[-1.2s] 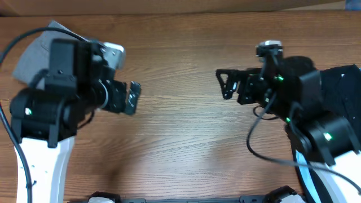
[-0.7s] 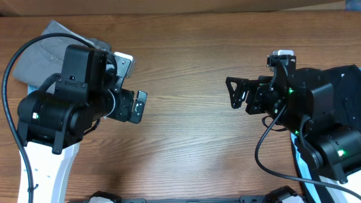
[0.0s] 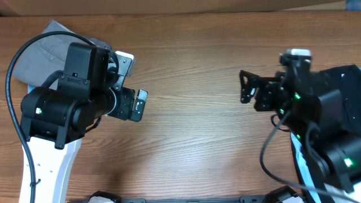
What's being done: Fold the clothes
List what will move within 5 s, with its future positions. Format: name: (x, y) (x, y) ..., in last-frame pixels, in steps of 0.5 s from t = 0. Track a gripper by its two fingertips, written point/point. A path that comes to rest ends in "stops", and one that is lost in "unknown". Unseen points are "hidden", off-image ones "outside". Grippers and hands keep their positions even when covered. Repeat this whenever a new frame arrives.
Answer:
robot's left gripper: (109, 90)/(144, 100) (110, 90)/(144, 99) (110, 90)/(144, 99) (110, 90)/(144, 99) (110, 90)/(144, 99) (110, 90)/(144, 99) (107, 86)/(142, 96) (104, 80)/(139, 88) (96, 110)/(131, 115) (105, 115)/(135, 120) (107, 118)/(137, 122)
robot's right gripper: (243, 74)/(277, 75) (284, 87)/(320, 93) (265, 109)/(293, 112) (261, 113)/(287, 113) (257, 114)/(283, 114) stops

